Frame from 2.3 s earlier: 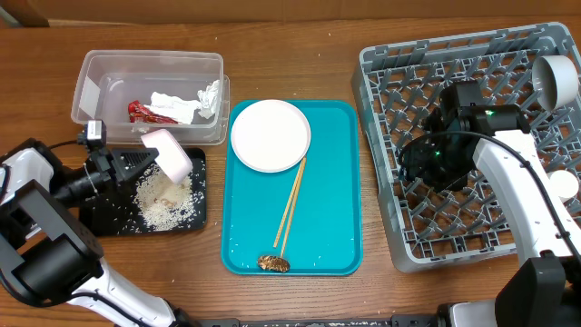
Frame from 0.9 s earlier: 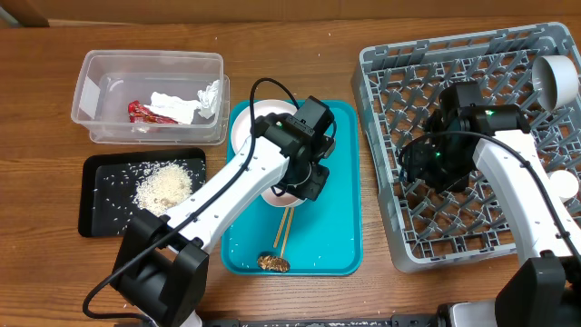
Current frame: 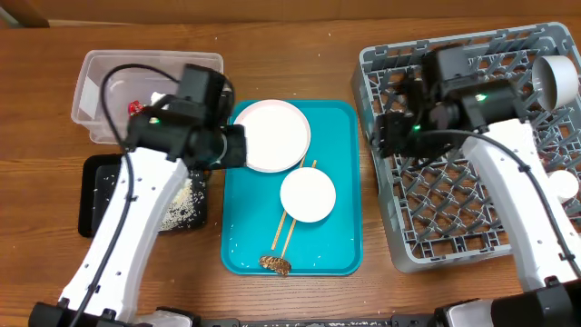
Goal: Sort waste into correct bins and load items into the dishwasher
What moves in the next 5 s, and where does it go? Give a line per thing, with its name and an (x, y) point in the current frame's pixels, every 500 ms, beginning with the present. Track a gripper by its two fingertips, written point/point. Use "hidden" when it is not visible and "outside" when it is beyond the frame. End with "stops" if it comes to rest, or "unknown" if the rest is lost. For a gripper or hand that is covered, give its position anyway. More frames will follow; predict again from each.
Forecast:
small pink bowl: (308, 194) (308, 194) (308, 194) (304, 191) (333, 161) (446, 60) (519, 80) (497, 94) hidden hidden (464, 113)
robot's left gripper: (225, 155)/(245, 153) (216, 158)/(242, 154) (215, 158)/(243, 154) (215, 158)/(244, 154) (215, 158)/(244, 154) (214, 158)/(245, 153) (214, 159)/(245, 154) (214, 159)/(245, 153) (213, 159)/(246, 153) (225, 174)/(262, 171) (253, 239)/(288, 248)
robot's right gripper: (368, 147)/(398, 148) (332, 190)/(359, 189) (323, 209)/(336, 207) (327, 202)/(329, 202) (348, 162)/(349, 162) (496, 68)/(496, 68) (525, 95)/(525, 95) (492, 116)/(497, 118) (458, 107)/(497, 125) (433, 128)/(484, 145) (429, 132)/(481, 148)

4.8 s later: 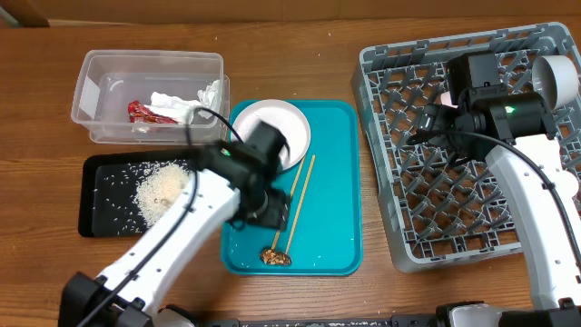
brown food scrap: (275, 257) hidden hidden hidden (287, 252) (289, 252) (292, 252) (283, 230) (271, 199) hidden hidden
robot's left gripper: (246, 216)/(282, 221) (261, 249)/(296, 261) (261, 254)/(293, 265) (267, 260)/(283, 265) (266, 259)/(285, 264) (269, 258)/(286, 263) (279, 260)/(280, 260) (275, 260)/(275, 260) (233, 199)/(233, 199) (147, 186)/(147, 186) (138, 204)/(138, 204)

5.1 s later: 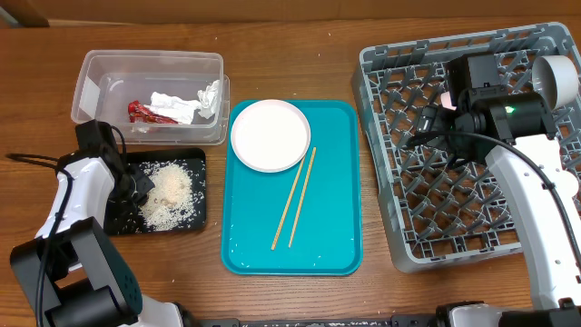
wooden chopstick: (302, 197) (302, 197) (302, 197) (302, 197) (309, 198) (316, 200) (336, 187) (379, 153) (402, 148) hidden hidden
robot's left gripper: (137, 204)/(139, 203) (126, 176)/(134, 169) (194, 172)/(217, 164) (199, 177)/(227, 171) stops
robot's right gripper: (427, 134)/(478, 150) (397, 119)/(441, 129) (312, 152)/(352, 149) (292, 189)/(328, 189) (305, 196)/(333, 197) (317, 197)/(325, 197) (323, 201)/(325, 201) (360, 151)/(361, 151) (405, 152)/(405, 152) (399, 166)/(409, 164) (332, 134)/(354, 133)

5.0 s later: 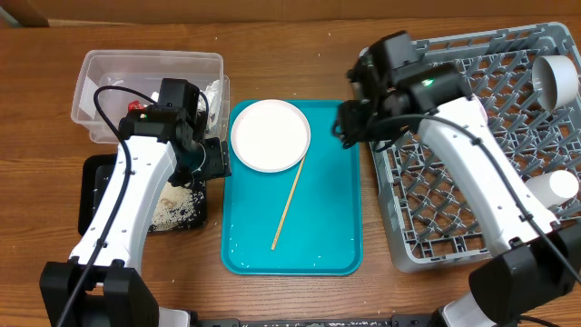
wooden chopstick: (289, 203) (289, 203) (293, 204) (320, 200) (383, 158) (416, 153) hidden hidden hidden hidden hidden
pale pink plate: (271, 135) (271, 135) (271, 135) (271, 135) (271, 135) (271, 135) (271, 135) (271, 135) (271, 135) (277, 139) (290, 155)
robot's right gripper: (332, 134)/(354, 133) (291, 182)/(313, 182) (298, 201)/(313, 201) (316, 205)/(316, 205) (380, 134)/(380, 134) (415, 151)/(415, 151) (399, 163)/(410, 162) (372, 102)/(393, 101) (306, 129)/(327, 126) (306, 156)/(323, 155) (333, 162)/(333, 162)

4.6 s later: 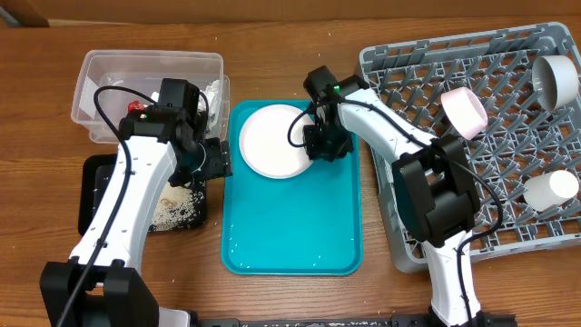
pale pink plate: (279, 141) (293, 159) (346, 74) (424, 72) (423, 79) (426, 87) stops
robot's left gripper: (197, 177)/(229, 169) (197, 177)/(229, 170) (197, 177)/(229, 170) (197, 177)/(229, 170) (197, 177)/(229, 170) (196, 177)/(230, 169) (196, 177)/(230, 169) (196, 173)/(231, 166) (195, 190)/(232, 183) (182, 178)/(219, 174) (149, 199)/(202, 192)
robot's right gripper: (312, 159)/(325, 158) (334, 161)/(334, 161) (406, 78)/(406, 79) (474, 82)/(474, 83) (469, 94)/(470, 94) (471, 103)/(472, 103) (442, 109)/(463, 116) (417, 99)/(450, 110) (405, 129)/(451, 135) (417, 137)/(465, 141) (429, 171)/(480, 170)

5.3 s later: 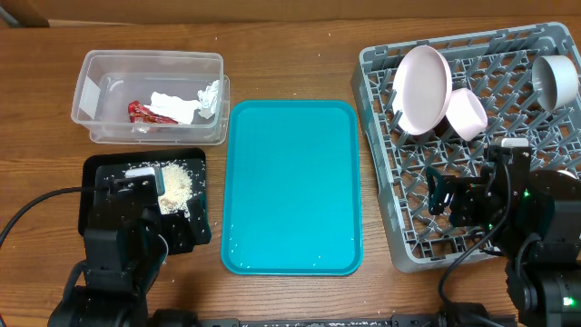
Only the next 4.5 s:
robot's right gripper: (428, 171)/(480, 171) (428, 175)/(479, 175) (434, 184)/(489, 180) (426, 177)/(478, 170) (413, 187)/(459, 181) stops

